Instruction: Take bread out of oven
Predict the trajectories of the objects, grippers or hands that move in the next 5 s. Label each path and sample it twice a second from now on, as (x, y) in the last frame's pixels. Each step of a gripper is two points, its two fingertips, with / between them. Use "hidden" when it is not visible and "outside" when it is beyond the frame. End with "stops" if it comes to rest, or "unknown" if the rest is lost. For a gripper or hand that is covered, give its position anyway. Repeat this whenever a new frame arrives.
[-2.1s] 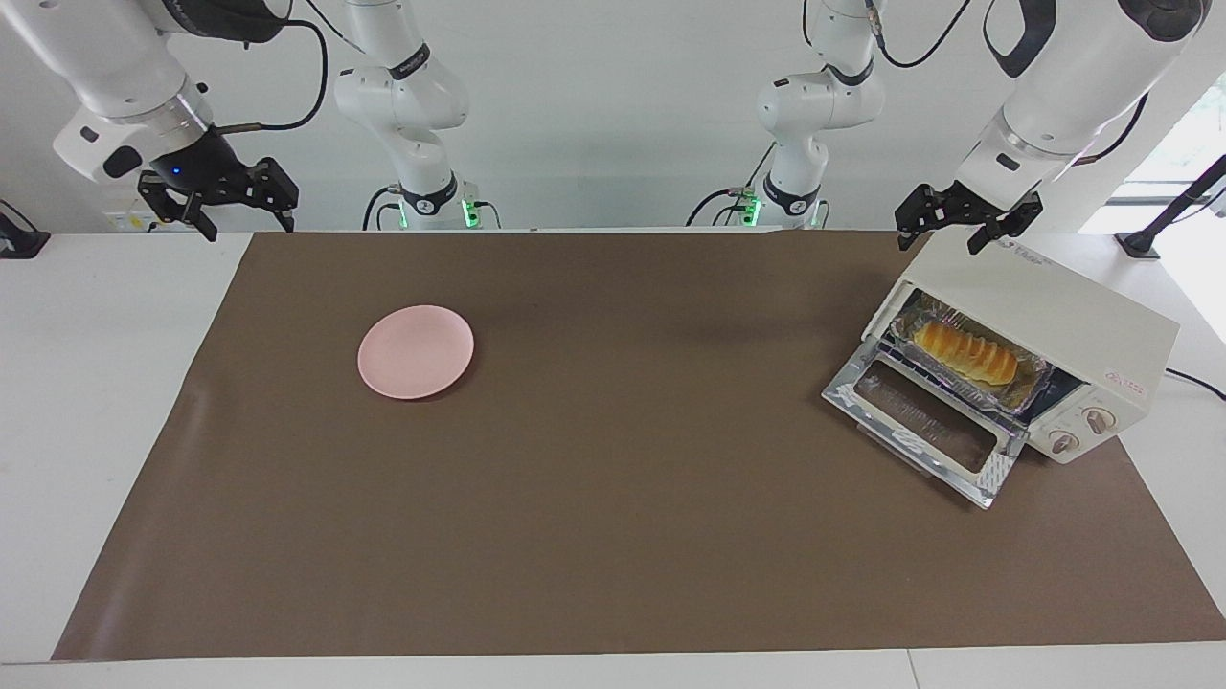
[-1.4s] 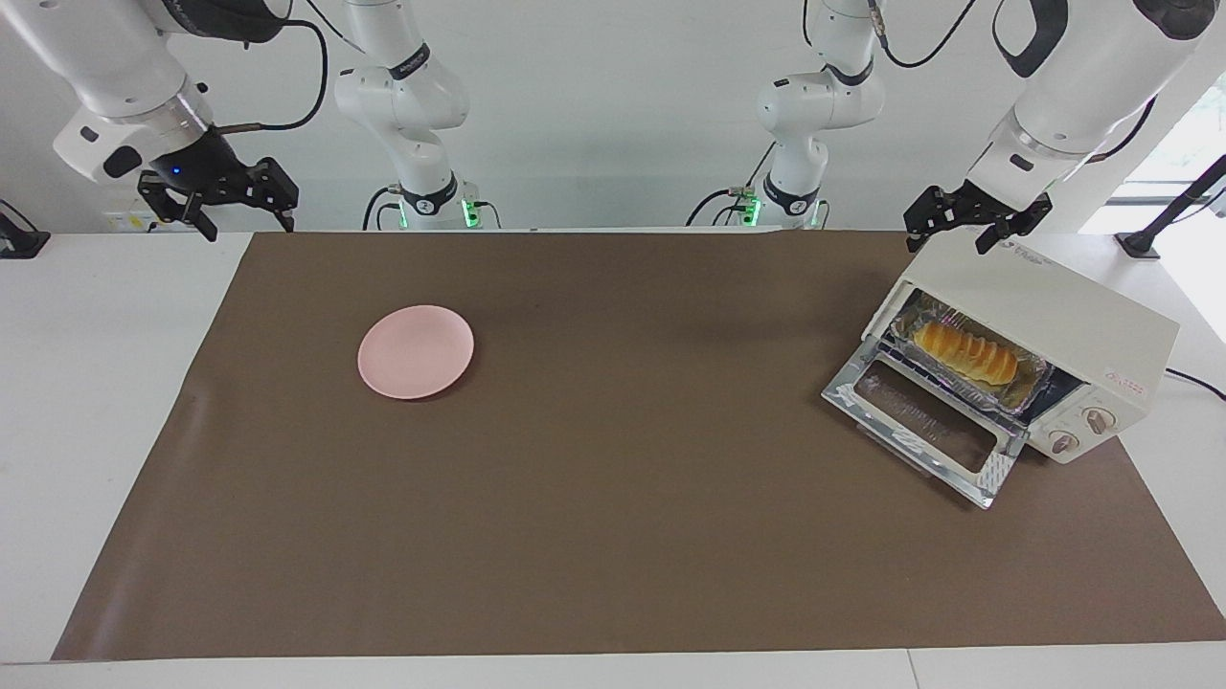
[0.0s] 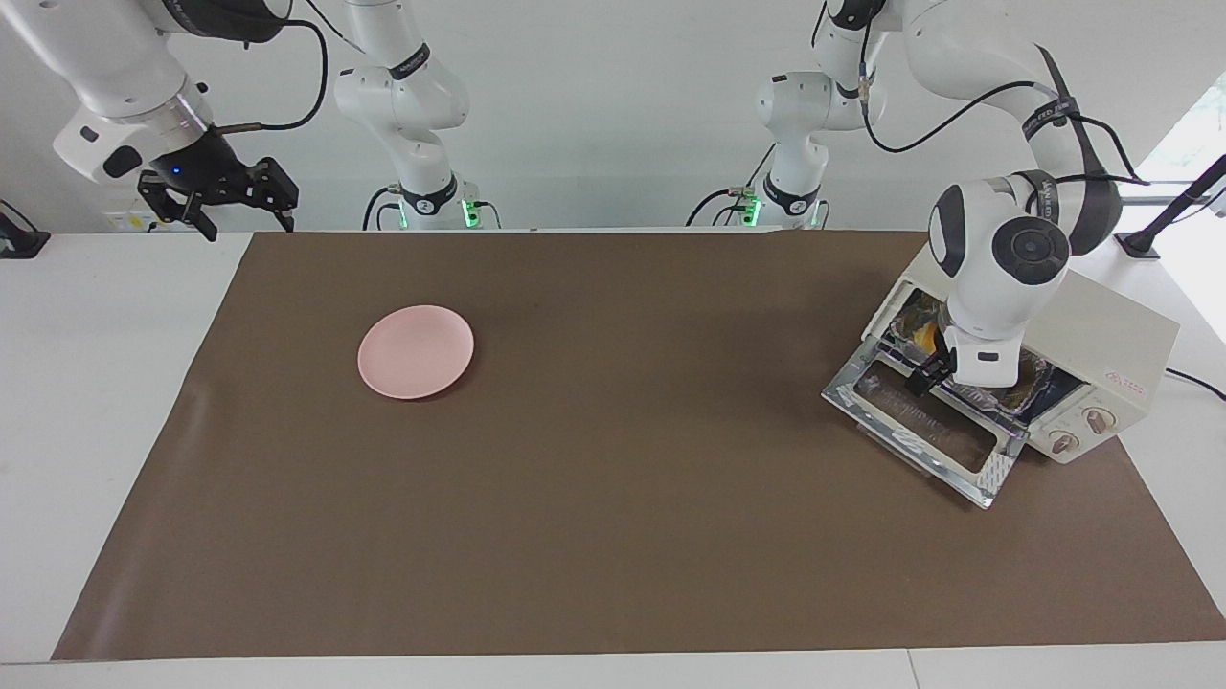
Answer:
yellow ridged bread: (965, 352) (963, 354) (924, 391) (762, 399) (641, 399) stops
aluminium foil tray: (965, 356) (963, 358) (923, 388) (762, 393) (638, 391) (630, 398) stops
robot's left gripper: (923, 392)/(965, 358) (911, 401)/(940, 377) (901, 398)/(902, 397) (701, 398)/(702, 398) (587, 384)/(588, 384) (609, 397)/(651, 392) (828, 328)/(889, 313) (890, 239)/(953, 229) stops
robot's right gripper: (216, 235)/(287, 227) (216, 235)/(287, 227) (216, 235)/(287, 227) (216, 235)/(287, 227) (216, 235)/(287, 227) (216, 235)/(287, 227) (217, 231)/(288, 222) (264, 239)/(335, 231) (441, 310)/(503, 310) (539, 372)/(593, 378) (559, 407)/(610, 414)

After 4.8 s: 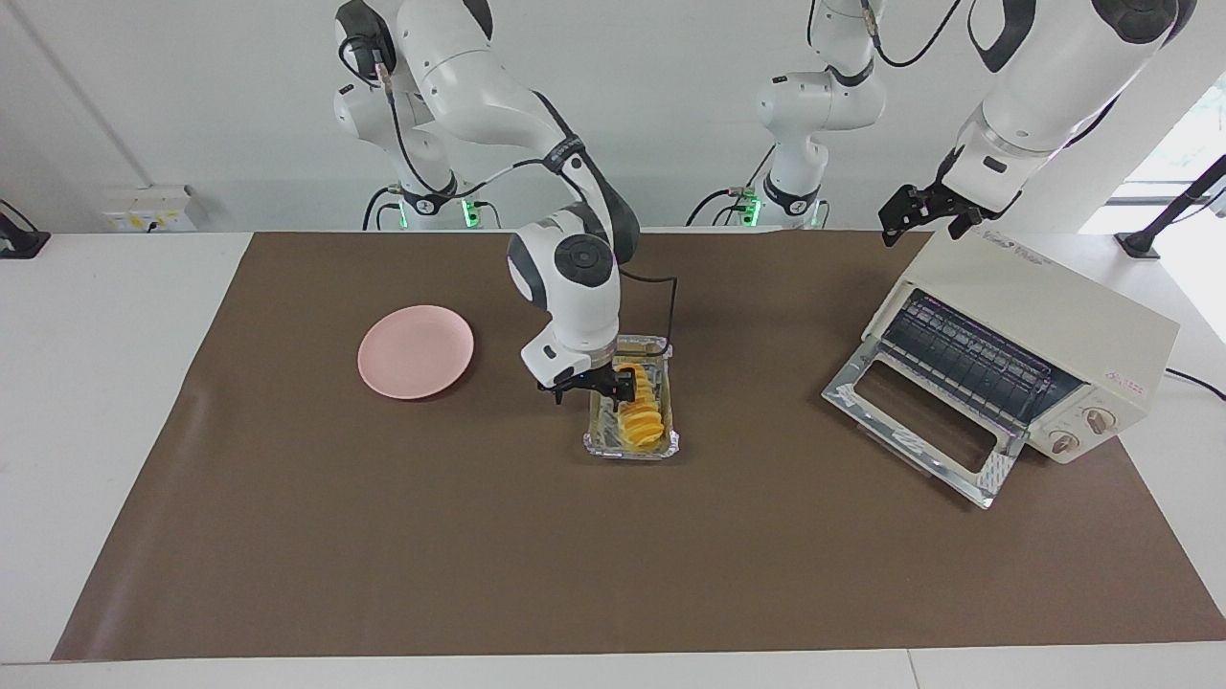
yellow ridged bread: (636, 406) (636, 407) (636, 413) (578, 426) (484, 466) (443, 492) (431, 497) stops
aluminium foil tray: (630, 398) (630, 399) (630, 405) (569, 418) (473, 459) (430, 486) (416, 490) stops
robot's right gripper: (562, 401)/(614, 408) (571, 412)/(602, 416) (589, 419)/(589, 419) (522, 431)/(523, 431) (418, 485)/(419, 484) (388, 513)/(389, 513) (368, 514)/(382, 513) (357, 478)/(417, 471) (388, 481)/(447, 476) (386, 488)/(444, 485) (410, 495)/(433, 496)

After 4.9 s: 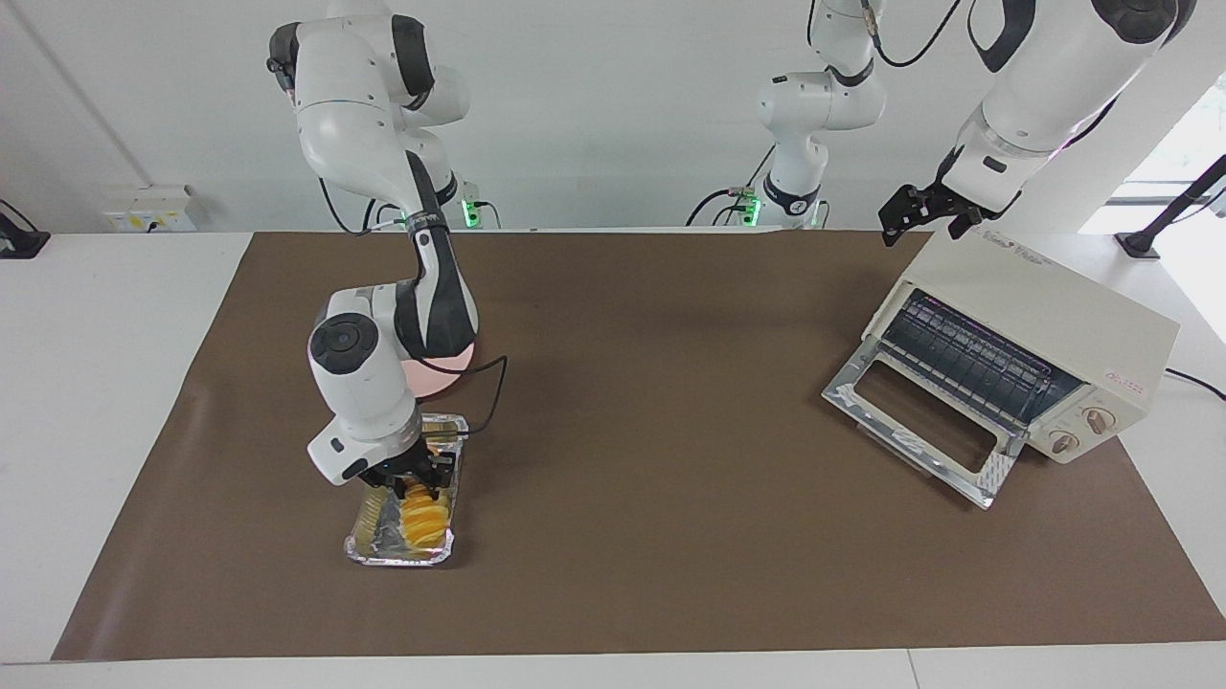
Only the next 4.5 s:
yellow ridged bread: (423, 501) (424, 498) (411, 450) (403, 392) (417, 358) (433, 355) stops
robot's right gripper: (402, 494)/(435, 494) (418, 496)/(423, 496) (407, 466)/(412, 466) (397, 386)/(402, 386) (414, 344)/(418, 344) (433, 351)/(437, 351) (412, 346)/(453, 347) (326, 312)/(390, 307) (278, 244)/(347, 234) (259, 248)/(328, 238)

